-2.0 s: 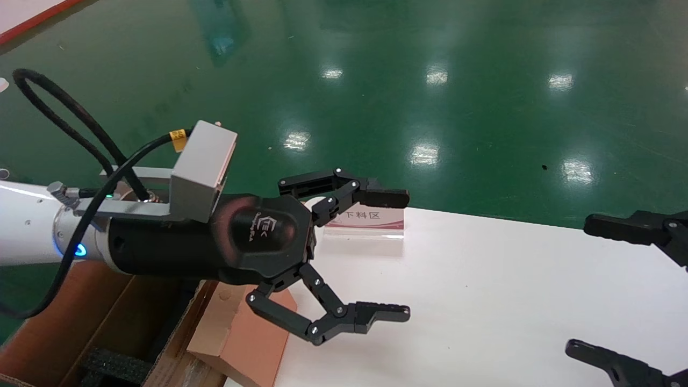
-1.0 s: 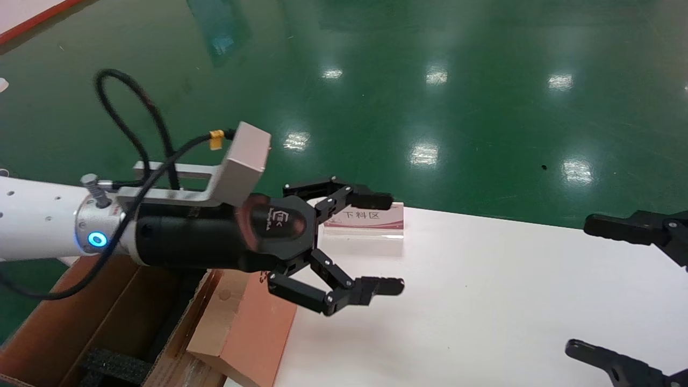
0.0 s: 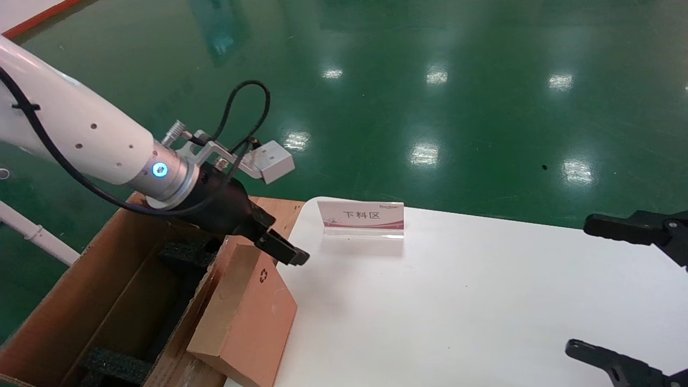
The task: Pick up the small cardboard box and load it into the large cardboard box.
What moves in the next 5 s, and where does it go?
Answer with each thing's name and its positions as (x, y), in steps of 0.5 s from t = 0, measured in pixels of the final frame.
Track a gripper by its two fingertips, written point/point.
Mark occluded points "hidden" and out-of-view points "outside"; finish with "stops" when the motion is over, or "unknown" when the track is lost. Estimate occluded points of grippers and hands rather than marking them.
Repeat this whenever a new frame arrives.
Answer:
small cardboard box: (246, 319) (246, 319) (246, 319) (246, 319) (246, 319) (245, 319) (240, 319) (244, 272) (225, 206) (135, 215) (99, 238)
robot's left gripper: (311, 248)/(287, 214) (286, 260)/(260, 228) (266, 274)/(238, 242) (272, 292)/(244, 261) (269, 298)/(242, 267) (268, 298)/(243, 267) (267, 295)/(248, 272) (271, 247)/(261, 236) (248, 130)/(238, 121) (164, 149)/(153, 139) (125, 223)/(115, 214)
robot's right gripper: outside outside outside outside outside outside outside (669, 375)/(675, 324) (667, 353)/(669, 341) stops

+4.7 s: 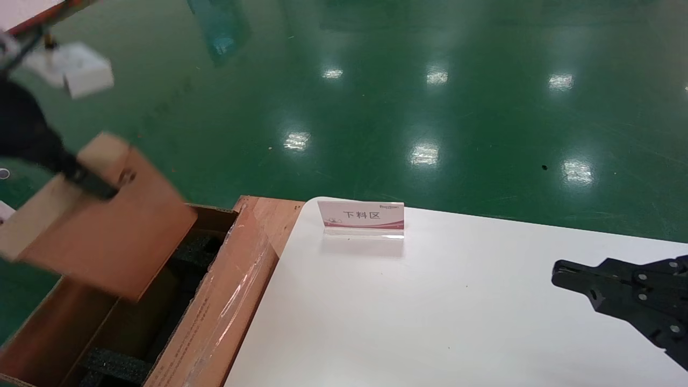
small cardboard box: (99, 218) (99, 251) (99, 285) (92, 294) (90, 285) (90, 279) (95, 287) (100, 295) (102, 304) (120, 310) (149, 319)
robot's left gripper: (139, 186)/(129, 177) (125, 232)/(115, 224) (130, 251)/(121, 244) (122, 257)/(112, 250) (115, 245)/(107, 239) (116, 246)/(109, 242) (118, 254)/(111, 249) (117, 267)/(111, 263) (119, 273)/(112, 268) (120, 275)/(106, 265) (138, 258)/(113, 240)
robot's right gripper: (667, 351)/(668, 343) (667, 359)/(670, 336) outside/(682, 315) outside outside stops

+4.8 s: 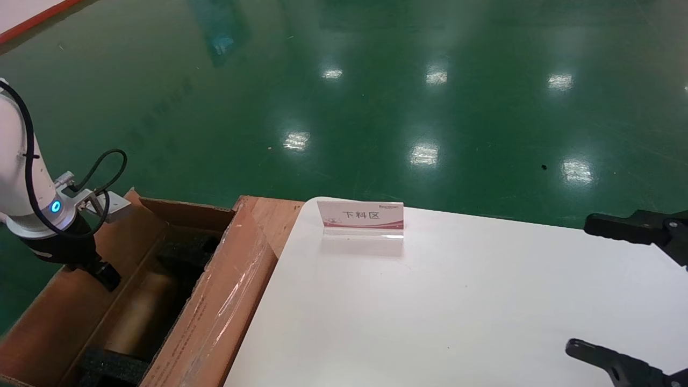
robot's left gripper: (125, 273)/(104, 258) (169, 214)/(142, 190) (202, 182)/(176, 150) (269, 215)/(250, 179) (343, 258)/(330, 214) (400, 294)/(394, 231) (409, 311)/(408, 216) (403, 311)/(403, 211) stops

